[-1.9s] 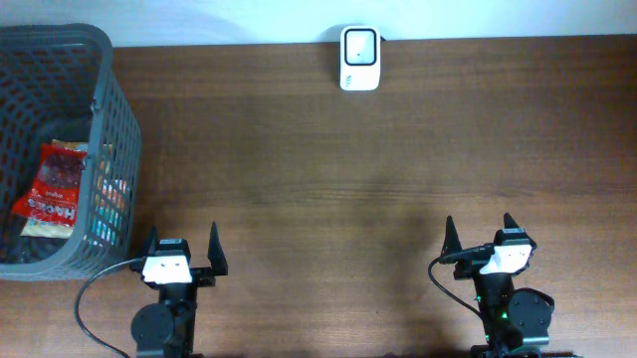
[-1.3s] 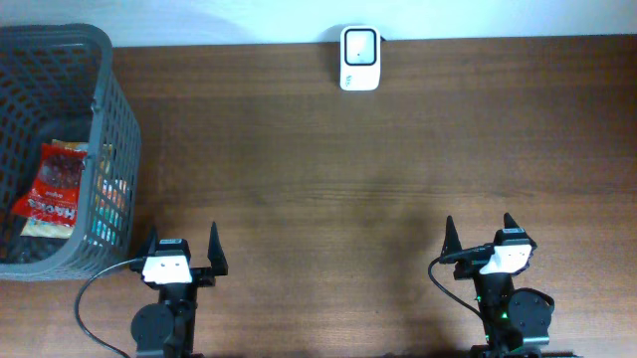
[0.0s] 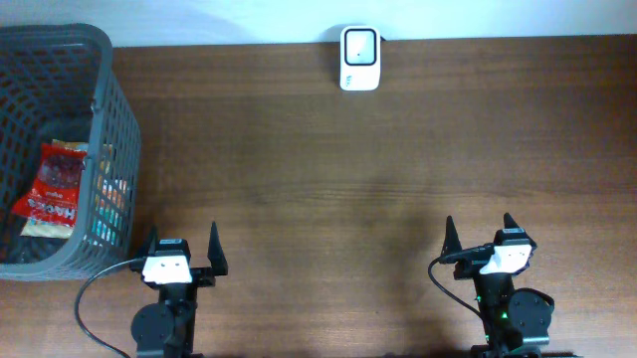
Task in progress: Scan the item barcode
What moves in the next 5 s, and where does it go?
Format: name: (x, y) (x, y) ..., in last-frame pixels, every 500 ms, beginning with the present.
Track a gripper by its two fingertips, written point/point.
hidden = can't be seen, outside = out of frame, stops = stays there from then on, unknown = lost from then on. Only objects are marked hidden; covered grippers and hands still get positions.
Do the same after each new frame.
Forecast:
robot's left gripper: (155, 228)/(210, 224) (155, 228)/(210, 224) (155, 228)/(210, 224) (155, 228)/(210, 224) (155, 228)/(210, 224) (185, 209)/(242, 228) (186, 211)/(248, 242) (162, 185)/(228, 210) (161, 145)/(226, 171) (124, 110)/(191, 115) outside/(46, 93)

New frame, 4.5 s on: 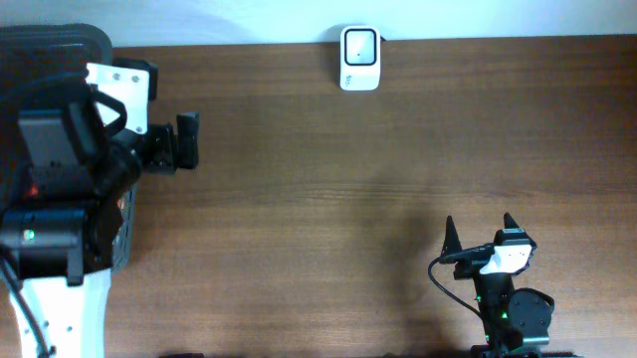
red Hacks candy bag: (53, 185) (53, 185) (53, 185) (53, 185) (53, 185) (53, 185) (54, 186) (56, 186) (25, 123) (90, 87) (173, 68)
robot's left gripper: (124, 110)/(191, 115) outside/(46, 93) outside/(19, 117) outside/(41, 139) (18, 188)/(62, 155) (37, 196)/(82, 170) (57, 191)/(78, 179) (64, 183)/(67, 181) (22, 111)/(25, 109) (34, 62)/(37, 60) (182, 39)/(185, 38)

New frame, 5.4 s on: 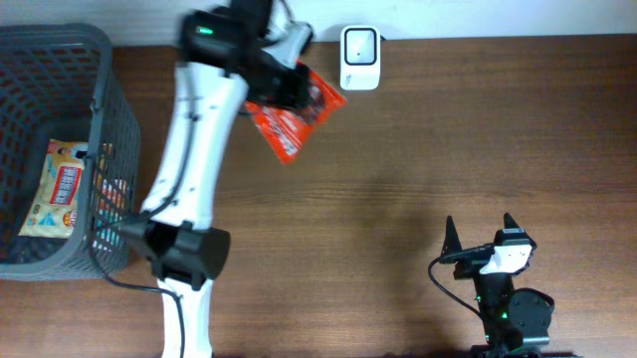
red Hacks candy bag: (295, 111) (335, 188) stops
robot's left gripper: (304, 101)/(307, 101) (338, 169)/(353, 173) (308, 104)/(337, 108) (192, 60)/(247, 57) (55, 74)/(125, 54) outside/(27, 114) (5, 186)/(52, 149) (38, 200)/(75, 169) (54, 213)/(89, 184) (56, 215)/(93, 185) (57, 218)/(95, 187)

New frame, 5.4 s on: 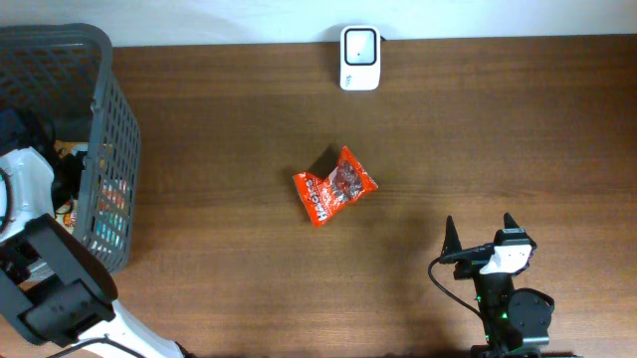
yellow wipes packet: (62, 190) (62, 190) (62, 190) (63, 186) (60, 175) (46, 124) (30, 62) (191, 109) (320, 145) (320, 137) (320, 137)
robot's left gripper: (56, 217)/(94, 186) (54, 212)/(93, 185) (63, 222)/(102, 194) (74, 213)/(94, 201) (79, 203)/(79, 203) (41, 153)/(41, 153) (56, 106)/(56, 106) (251, 116)/(251, 116) (299, 154)/(319, 154) (288, 125)/(313, 125) (99, 98)/(146, 85)

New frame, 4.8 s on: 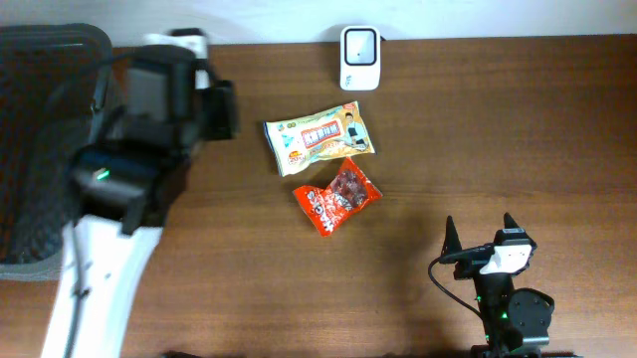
small orange tissue pack: hidden (112, 194) (112, 194) (112, 194) (112, 194) (112, 194) (114, 194) (103, 182) (75, 149) (51, 112) (193, 94)
robot's left gripper: (189, 94)/(229, 91) outside/(35, 109) (6, 174)/(42, 147) (50, 200)/(83, 178) (73, 209)/(98, 192) (95, 211)/(115, 197) (107, 203)/(110, 200) (100, 191)/(100, 191) (58, 152)/(58, 152) (24, 119)/(24, 119) (189, 85)/(189, 85)

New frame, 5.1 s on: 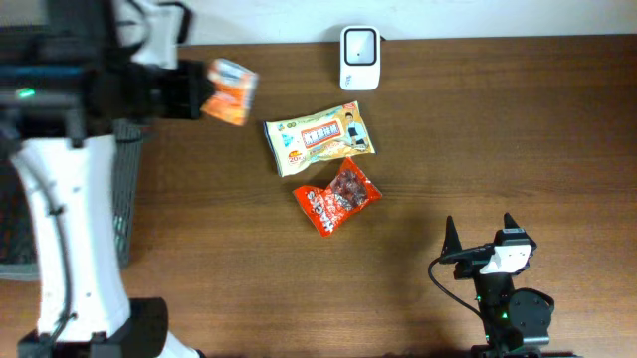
small orange tissue pack: (229, 92) (324, 152) (320, 172) stops
robot's left gripper: (222, 91)/(222, 91) (314, 143)/(315, 143) (294, 141)/(321, 146) (181, 86)/(233, 90) (18, 116)/(85, 87) outside/(46, 146) (46, 224)/(82, 189) (58, 237)/(89, 203) (68, 239)/(92, 212) (89, 252)/(112, 225) (99, 243)/(115, 222)

